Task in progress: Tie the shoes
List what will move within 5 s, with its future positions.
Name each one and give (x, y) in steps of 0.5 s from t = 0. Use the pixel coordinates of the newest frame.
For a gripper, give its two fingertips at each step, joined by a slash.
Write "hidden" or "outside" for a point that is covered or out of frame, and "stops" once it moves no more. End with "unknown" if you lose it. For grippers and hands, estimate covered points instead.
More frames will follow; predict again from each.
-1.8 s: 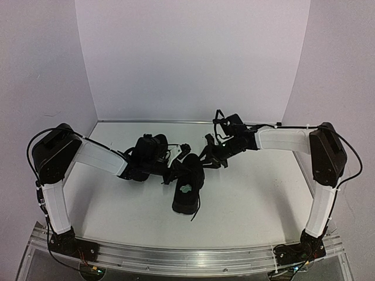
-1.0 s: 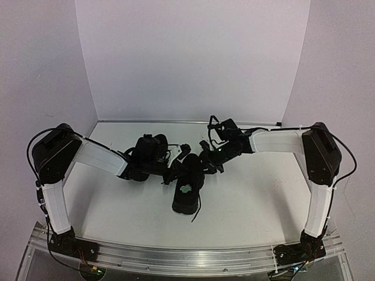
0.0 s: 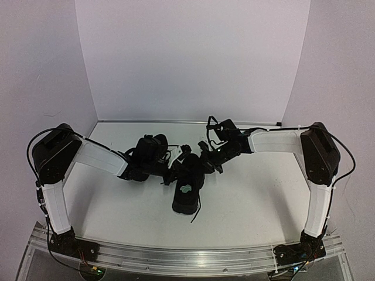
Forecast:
right gripper: (194, 166)/(196, 172) (193, 165)/(194, 170) (192, 164)/(193, 169) (192, 161)/(194, 166) (196, 159)/(198, 164) (200, 166)/(201, 170) (195, 168)/(197, 173) (192, 167)/(194, 172) (192, 166)/(193, 172) (194, 167)/(195, 173) (195, 168)/(197, 174)

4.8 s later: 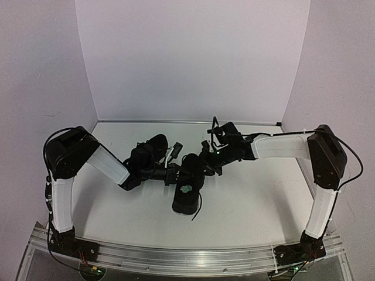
left gripper: (192, 174)/(192, 176) (191, 174)/(190, 176) (190, 174)/(189, 176) (188, 174)/(184, 178) (184, 172)/(181, 179) (186, 169)/(182, 176) (188, 168)/(184, 174) (186, 174)/(183, 178) (186, 172)/(183, 175) stops
right gripper: (195, 168)/(197, 174) (195, 168)/(197, 174) (197, 170)/(198, 175) (197, 168)/(199, 174) (198, 166)/(200, 172) (198, 163)/(201, 171) (197, 160)/(201, 169) (196, 160)/(200, 170) (195, 160)/(199, 170) (195, 163)/(198, 170) (195, 165)/(197, 170)

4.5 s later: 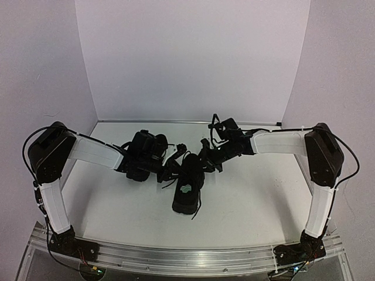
left gripper: (186, 172)/(182, 176) (188, 172)/(184, 177) (189, 173)/(187, 176) (189, 172)/(188, 174) (189, 168)/(188, 170) (188, 168)/(187, 170) (190, 166)/(188, 173) stops

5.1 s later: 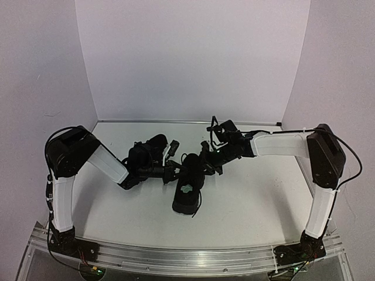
left gripper: (188, 169)/(187, 174) (188, 169)/(186, 174) (185, 167)/(183, 171) (180, 160)/(180, 163) (185, 160)/(184, 163) (190, 161)/(189, 164) (190, 159)/(188, 162) (191, 166)/(190, 169) (196, 180)/(195, 182) (199, 187)/(198, 189) (202, 187)/(201, 189)
right gripper: (195, 167)/(197, 173) (194, 169)/(195, 172) (195, 168)/(196, 170) (197, 167)/(198, 169) (197, 167)/(199, 169) (198, 167)/(199, 169) (198, 165)/(199, 167) (193, 159)/(195, 161) (184, 159)/(185, 161) (179, 159)/(180, 161) (178, 158)/(179, 161)

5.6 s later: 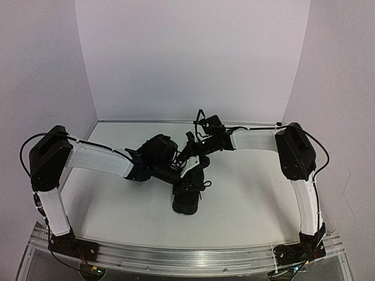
left gripper: (205, 187)/(204, 189) (190, 170)/(189, 173) (176, 165)/(175, 168) (174, 185)/(173, 188) (178, 186)/(176, 189) (175, 175)/(174, 177) (178, 171)/(176, 174) (181, 168)/(177, 170) (174, 176)/(172, 179) (165, 166)/(161, 169) (156, 154)/(150, 158)
right gripper: (176, 158)/(178, 160) (179, 150)/(185, 157) (188, 153)/(196, 163) (200, 178)/(207, 187) (203, 189)/(213, 193) (204, 179)/(214, 183) (199, 180)/(207, 186) (200, 182)/(209, 184) (203, 170)/(214, 173) (198, 174)/(208, 179) (192, 175)/(200, 180)

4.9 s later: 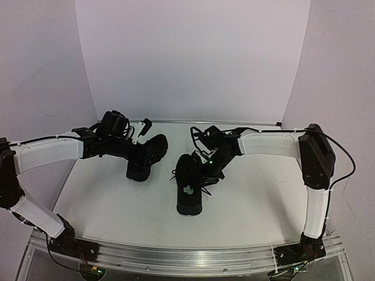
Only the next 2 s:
black shoe with green insole: (189, 185) (181, 166) (179, 160) (175, 159) (176, 159)
black shoelace: (191, 180) (185, 162) (182, 156) (178, 155) (178, 155)
left gripper: (158, 156)/(152, 159) (152, 147)/(146, 154) (151, 138)/(145, 152) (154, 133)/(147, 144) (157, 122)/(150, 128)
right gripper: (193, 180)/(202, 186) (187, 163)/(195, 167) (184, 155)/(191, 159) (183, 149)/(195, 154) (190, 140)/(209, 145)

